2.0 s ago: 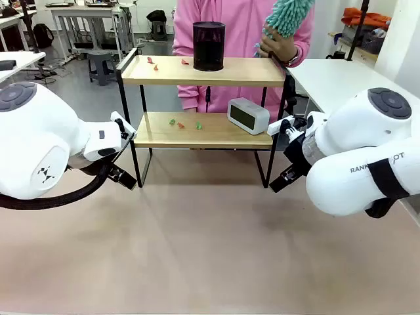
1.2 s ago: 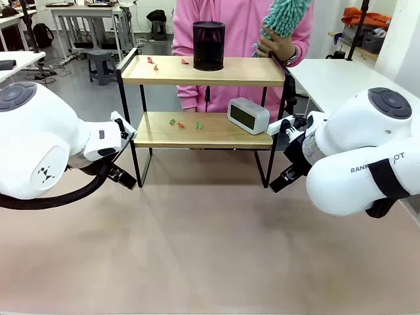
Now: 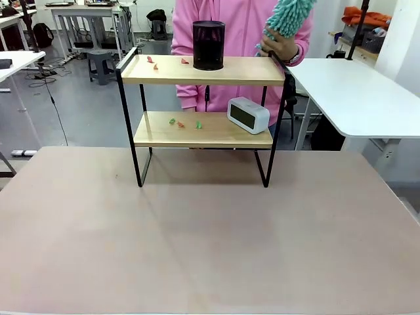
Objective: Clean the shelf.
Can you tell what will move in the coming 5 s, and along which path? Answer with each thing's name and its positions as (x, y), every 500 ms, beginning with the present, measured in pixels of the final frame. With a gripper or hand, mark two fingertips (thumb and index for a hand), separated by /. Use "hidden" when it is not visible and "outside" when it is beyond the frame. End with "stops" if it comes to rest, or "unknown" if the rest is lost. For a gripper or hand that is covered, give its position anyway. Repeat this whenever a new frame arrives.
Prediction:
teal microfiber duster: (291, 10) (307, 19) (334, 58) (342, 83) (344, 86) (343, 86) (341, 85) (342, 86) (343, 87) (343, 86) (344, 90)
hand on the right: (278, 23)/(266, 26) (286, 38)/(274, 42) (303, 64)/(288, 70) (311, 73)/(293, 84) (315, 69)/(294, 86) (315, 69)/(294, 85) (315, 68)/(294, 85) (315, 69)/(294, 85) (315, 69)/(294, 85) (315, 68)/(294, 85) (311, 90)/(295, 100)
robot's left gripper: outside (2, 113)/(1, 143) outside stops
robot's right gripper: outside outside outside outside outside (373, 110)/(373, 73) (358, 108)/(359, 71) (358, 105)/(362, 68) (355, 102)/(357, 75) (351, 97)/(351, 89) (353, 101)/(353, 96)

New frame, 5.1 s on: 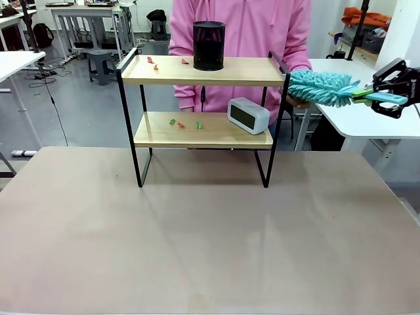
teal microfiber duster: (345, 91) (366, 106) (388, 122) (393, 140) (391, 146) (391, 138) (389, 129) (388, 119) (368, 75) (321, 58) (288, 60)
black mesh pen holder: (209, 46) (209, 46) (209, 46) (209, 46) (209, 45) (213, 41) (217, 35) (221, 29) (222, 26) (225, 27) (230, 28)
hand on the left: (196, 136)/(193, 149) outside outside (201, 82)/(205, 92) (217, 56)/(190, 40) (228, 33)/(188, 7) (227, 25)/(201, 10) (227, 18)/(214, 12) (226, 14)/(218, 13) (228, 16)/(221, 14) (233, 17)/(226, 16)
hand on the right: (310, 95)/(295, 104) outside outside outside outside outside outside (270, 139)/(274, 150) stops
robot's right gripper: (353, 102)/(353, 98) (378, 110)/(377, 105) outside outside outside outside outside outside outside (333, 94)/(329, 93) (335, 94)/(331, 93)

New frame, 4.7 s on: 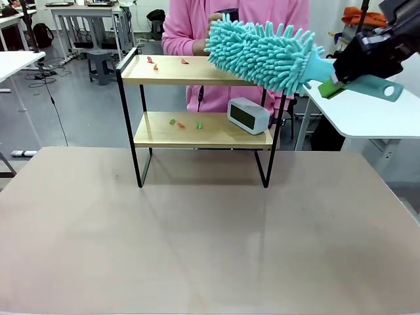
teal microfiber duster: (299, 64) (280, 58) (262, 51) (244, 44) (229, 50) (210, 55) (192, 58) (204, 68) (219, 77) (275, 42) (363, 37)
black mesh pen holder: (226, 28) (233, 28) (239, 28) (245, 28) (245, 28) (246, 29) (246, 30) (246, 31) (246, 33) hidden (245, 31)
red paper scrap: (150, 60) (150, 60) (150, 60) (150, 60) (150, 60) (148, 61) (142, 63) (143, 96) (167, 201) stops
orange paper scrap: (156, 68) (156, 68) (156, 68) (156, 68) (156, 68) (156, 68) (155, 69) (161, 99) (191, 197) stops
red paper scrap: (184, 62) (184, 62) (184, 62) (184, 62) (182, 62) (170, 62) (146, 66) (143, 97) (150, 196) stops
hand on the left: (230, 16)/(222, 16) (236, 17)/(229, 16) (242, 17)/(235, 16) (248, 17)/(241, 16) (249, 18)/(242, 17) (249, 19)/(243, 18) (250, 20)/(243, 20) (250, 23)/(243, 23) (250, 24)/(243, 25) outside (250, 21)/(243, 21)
hand on the right: (270, 139)/(274, 150) (272, 140)/(276, 150) (275, 142)/(278, 151) stops
robot's right gripper: (324, 95)/(320, 93) (346, 92)/(342, 90) (301, 68)/(297, 67) (263, 65)/(259, 64) (251, 71)/(247, 70) (225, 80)/(221, 79) (210, 81)/(206, 80) (234, 90)/(231, 89) (268, 90)/(267, 87) (323, 68)/(324, 64) outside

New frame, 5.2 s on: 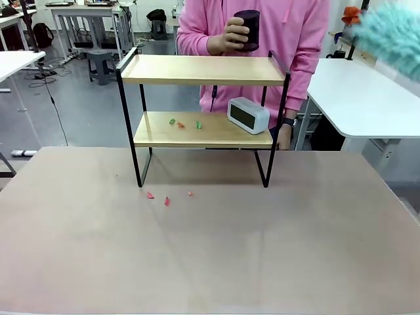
teal microfiber duster: (404, 43) (404, 115) (410, 97) (410, 97) (410, 97) (409, 99) (400, 108) (343, 154) (343, 151) (358, 153) (335, 147)
black mesh pen holder: (245, 31) (238, 22) (185, 29) (166, 44) stops
white digital clock: (248, 116) (248, 116) (248, 116) (248, 116) (246, 112) (238, 84) (234, 18) (225, 10) (224, 12) (229, 13) (242, 11)
hand on the left: (250, 21)/(243, 21) (245, 11)/(235, 8) (203, 20)/(162, 3) (194, 48)/(158, 31) (229, 86)/(221, 91) (236, 79)/(222, 81) (237, 34)/(222, 28) (234, 14)/(217, 15) (234, 16)/(215, 16) (239, 16)/(219, 17) (252, 14)/(232, 14)
hand on the right: (277, 143)/(280, 152) (277, 143)/(280, 152) (276, 143)/(279, 152) (275, 142)/(278, 151) (274, 141)/(277, 151) (271, 140)/(274, 150) (266, 140)/(269, 150) (266, 140)/(270, 150) (268, 140)/(271, 150) (269, 141)/(272, 151) outside
robot's right gripper: outside outside outside outside outside outside outside (355, 169)/(352, 166) (356, 166)/(353, 164) (400, 176)/(398, 173) (403, 208)/(400, 207)

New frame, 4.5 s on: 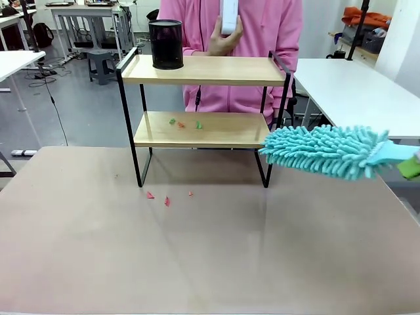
teal microfiber duster: (358, 153) (335, 147) (312, 141) (287, 135) (261, 130) (237, 127) (216, 127) (200, 128) (218, 140) (265, 131) (337, 90)
white digital clock: (229, 13) (242, 11) (256, 9) (262, 9) (263, 12) (263, 13) stops
green paper scrap: (172, 121) (172, 121) (172, 121) (172, 121) (172, 121) (170, 122) (168, 123) (159, 129) (157, 161) (168, 195) (168, 195)
orange paper scrap: (180, 125) (180, 125) (180, 125) (180, 125) (180, 125) hidden hidden hidden (161, 161) (159, 193) (159, 193)
green paper scrap: (199, 125) (199, 125) (199, 125) (199, 125) (199, 125) (193, 127) (185, 130) (174, 136) (173, 173) (178, 207) (178, 207)
hand on the left: (239, 16)/(219, 17) (252, 14)/(232, 14) (265, 13)/(245, 10) (271, 14)/(251, 10) (271, 17)/(252, 13) (272, 19)/(253, 14) (272, 20)/(253, 15) (272, 20)/(253, 16) (271, 21)/(252, 16) stops
hand on the right: (269, 141)/(272, 151) outside outside outside outside outside outside (279, 144)/(283, 152) stops
robot's right gripper: (400, 176)/(398, 173) (403, 208)/(400, 207) (338, 174)/(335, 175) (306, 149)/(302, 149) (274, 150)/(271, 150) (250, 146)/(246, 146) (224, 145)/(221, 144) (214, 152)/(211, 151) (238, 165)/(236, 165) (291, 162)/(291, 160) (371, 143)/(374, 140)

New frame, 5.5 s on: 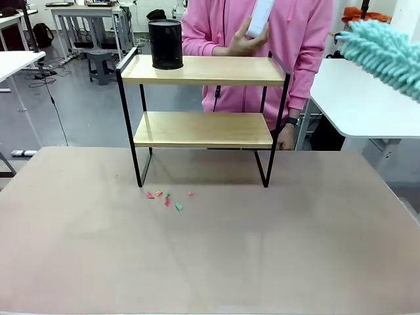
teal microfiber duster: (400, 66) (397, 105) (397, 105) (397, 106) (397, 106) (381, 128) (364, 151) (348, 174) (336, 178) (324, 182) (312, 186)
white digital clock: (261, 16) (261, 16) (261, 16) (244, 38) (222, 95) (227, 102) (232, 108) (238, 115) stops
hand on the left: (268, 23)/(250, 18) (268, 23)/(250, 18) (268, 23)/(250, 18) (246, 49)/(241, 46) (220, 83)/(210, 87) (218, 94)/(209, 100) (216, 105)/(208, 112) (214, 116)/(207, 125) (211, 121)/(205, 130) (208, 125)/(203, 136) (205, 130)/(201, 141)
robot's left gripper: outside outside outside outside outside (38, 94)/(43, 125) (117, 107)/(120, 138) (124, 111)/(127, 143) (152, 118)/(158, 153) (177, 132)/(181, 167) (187, 144)/(192, 182)
robot's right gripper: outside outside outside outside outside outside outside outside outside (415, 206)/outside (407, 206)/(413, 203)

